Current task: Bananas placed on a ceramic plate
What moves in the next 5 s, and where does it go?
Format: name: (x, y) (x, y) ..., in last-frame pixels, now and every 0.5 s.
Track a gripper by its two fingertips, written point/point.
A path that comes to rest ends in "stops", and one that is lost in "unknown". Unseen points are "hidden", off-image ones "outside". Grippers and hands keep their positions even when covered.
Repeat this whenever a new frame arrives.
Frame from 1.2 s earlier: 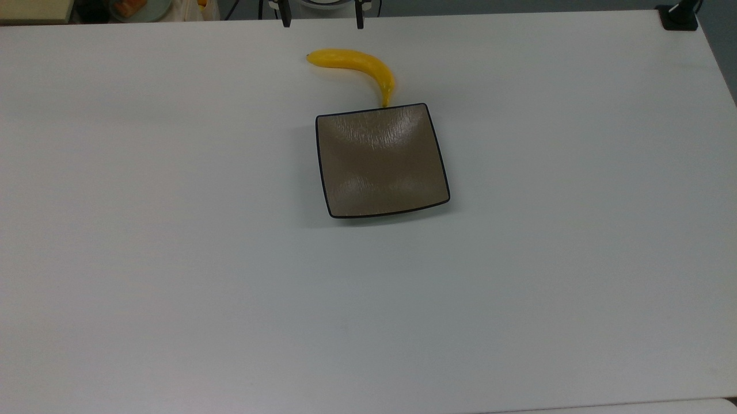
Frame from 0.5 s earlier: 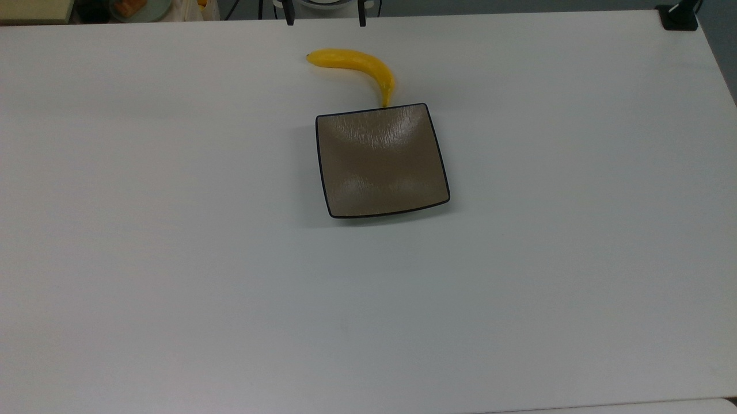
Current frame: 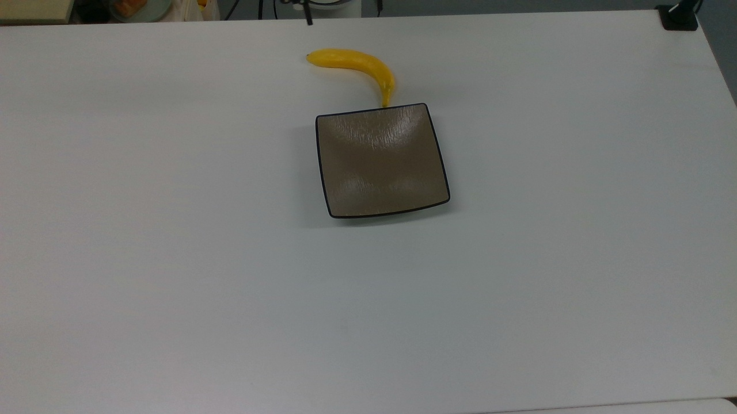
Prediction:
yellow banana: (359, 68) (359, 68) (359, 68) (359, 68) (359, 68) (359, 68) (360, 67) (360, 66) (360, 65) (360, 64) (362, 39)
black robot gripper: (310, 24)/(380, 10) (326, 9)/(385, 0) outside (353, 31)/(386, 5) (360, 55)/(386, 18) (361, 71)/(385, 34) (364, 73)/(380, 47) (367, 71)/(375, 58) (368, 70)/(376, 57) (369, 69)/(377, 56) (373, 46)/(382, 31)

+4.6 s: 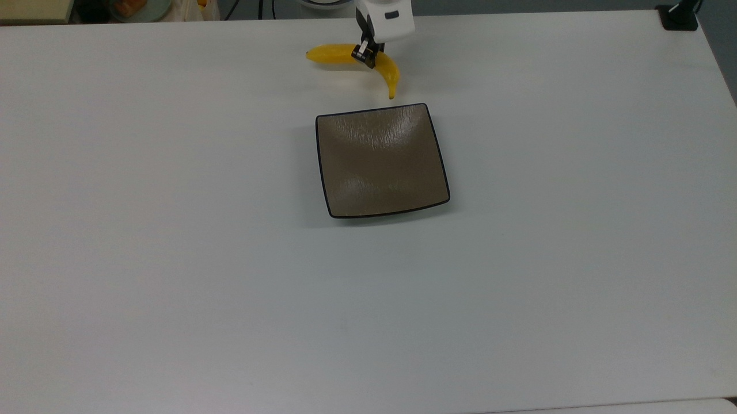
yellow banana: (360, 61) (363, 34) (365, 50) (372, 106) (378, 133) (382, 148) (381, 152) stops
black robot gripper: (370, 67)/(378, 53) (374, 41)/(383, 26) (377, 57)/(387, 41) (384, 111)/(393, 96) (389, 137)/(398, 123) (392, 152)/(401, 137) (392, 156)/(403, 139) (387, 163)/(410, 130) (370, 146)/(414, 116) (321, 81)/(379, 59) (274, 20)/(343, 7)

